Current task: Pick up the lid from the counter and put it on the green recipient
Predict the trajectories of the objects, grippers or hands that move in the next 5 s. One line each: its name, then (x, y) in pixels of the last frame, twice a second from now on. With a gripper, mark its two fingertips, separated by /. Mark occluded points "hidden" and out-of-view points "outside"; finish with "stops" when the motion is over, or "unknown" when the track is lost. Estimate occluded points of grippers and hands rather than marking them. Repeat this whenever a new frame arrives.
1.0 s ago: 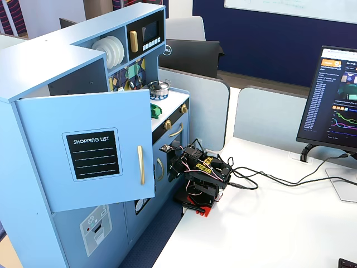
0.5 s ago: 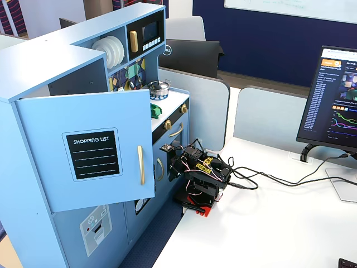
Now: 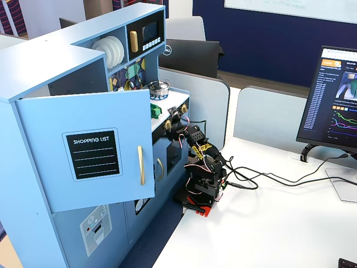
green lid: (147, 109) (147, 109) (147, 109) (147, 109) (147, 109) (145, 100) (142, 91) (134, 88) (123, 92) hidden hidden
black robot gripper: (158, 137)/(160, 135) (151, 117)/(154, 115) (150, 114)/(156, 111) (150, 114)/(156, 110) (150, 114)/(155, 111) (148, 105)/(153, 102) (147, 96)/(152, 93) (141, 93)/(145, 90) (132, 100)/(136, 97) (131, 106)/(135, 103) (130, 110)/(134, 107)

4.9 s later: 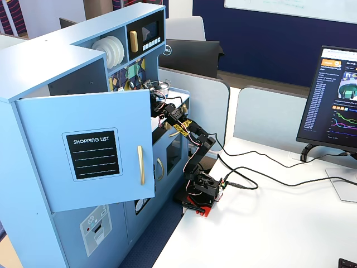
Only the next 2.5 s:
black robot gripper: (130, 110)/(133, 107) (129, 111)/(135, 107) (129, 110)/(137, 105) (146, 109)/(151, 104) (156, 141)/(158, 138) (166, 170)/(167, 168)

